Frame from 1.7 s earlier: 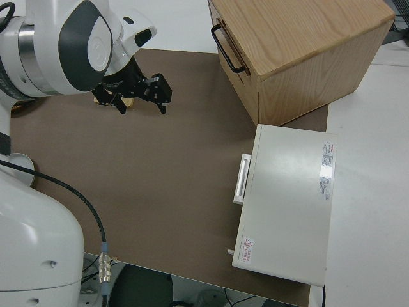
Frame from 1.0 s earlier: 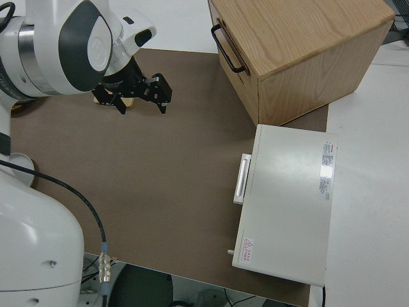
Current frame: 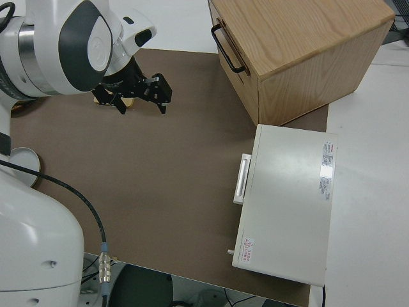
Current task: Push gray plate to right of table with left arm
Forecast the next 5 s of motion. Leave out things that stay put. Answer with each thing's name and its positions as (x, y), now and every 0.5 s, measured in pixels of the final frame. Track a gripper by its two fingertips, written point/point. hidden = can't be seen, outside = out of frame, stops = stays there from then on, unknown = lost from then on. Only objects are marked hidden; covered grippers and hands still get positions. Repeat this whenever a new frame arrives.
gray plate: (18, 169) (31, 170) (43, 170) (58, 171) (75, 173) (96, 174) (118, 175) (137, 176) (143, 178) (149, 180) (152, 182)
left black gripper: (7, 166)/(5, 170) (19, 167)/(17, 171) (32, 167)/(30, 172) (46, 168)/(43, 173) (64, 171)/(61, 175) (85, 172)/(81, 177) (106, 174)/(102, 178) (124, 176)/(120, 180) (130, 178)/(125, 184) (135, 181)/(130, 187) (139, 181)/(127, 188)

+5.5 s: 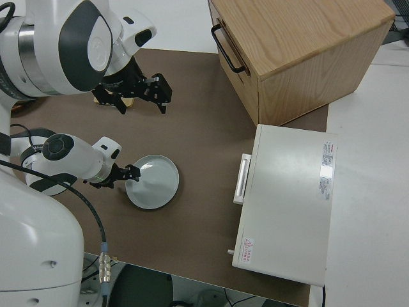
left black gripper: (139, 178)/(113, 187) (100, 156)/(75, 167) (61, 134)/(37, 147) (29, 116)/(6, 130) outside outside outside outside outside outside outside

